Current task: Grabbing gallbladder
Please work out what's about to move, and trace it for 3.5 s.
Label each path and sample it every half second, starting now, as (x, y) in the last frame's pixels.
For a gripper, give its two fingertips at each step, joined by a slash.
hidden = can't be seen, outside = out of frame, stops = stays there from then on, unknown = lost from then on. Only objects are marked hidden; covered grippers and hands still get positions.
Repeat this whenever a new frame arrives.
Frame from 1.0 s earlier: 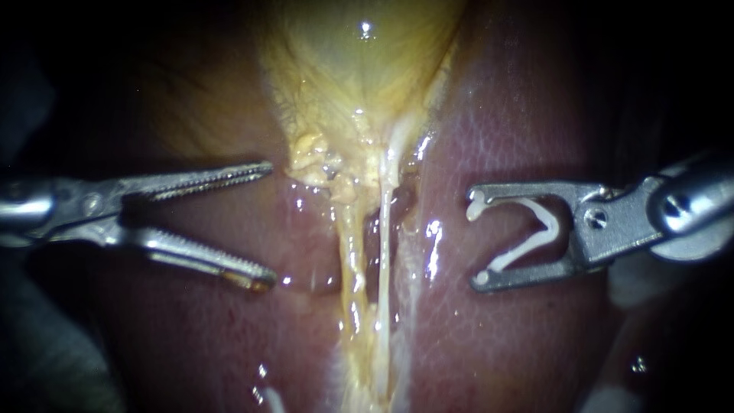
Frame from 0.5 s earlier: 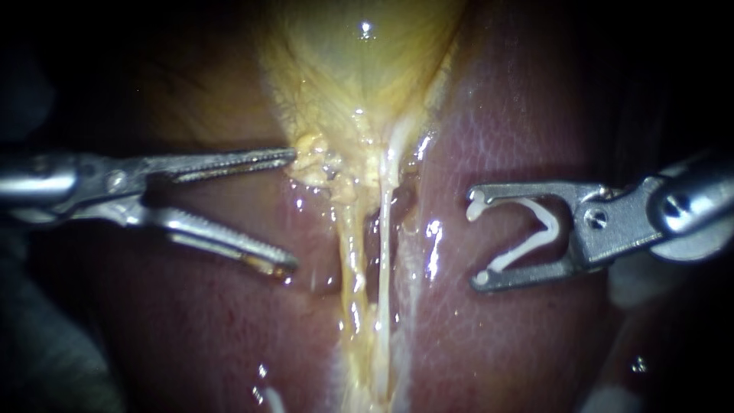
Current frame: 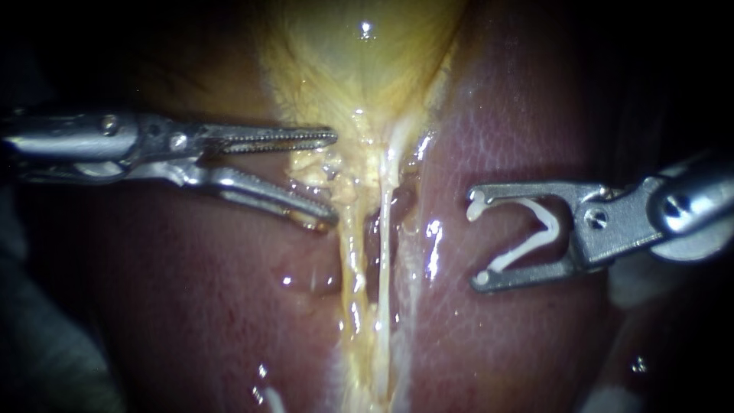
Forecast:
left gripper: (336, 137)/(336, 221) (331, 123)/(333, 201) (334, 112)/(336, 185) (345, 147)/(343, 159) (343, 148)/(342, 162) (325, 144)/(323, 158) (292, 128)/(290, 144) (282, 118)/(280, 134)

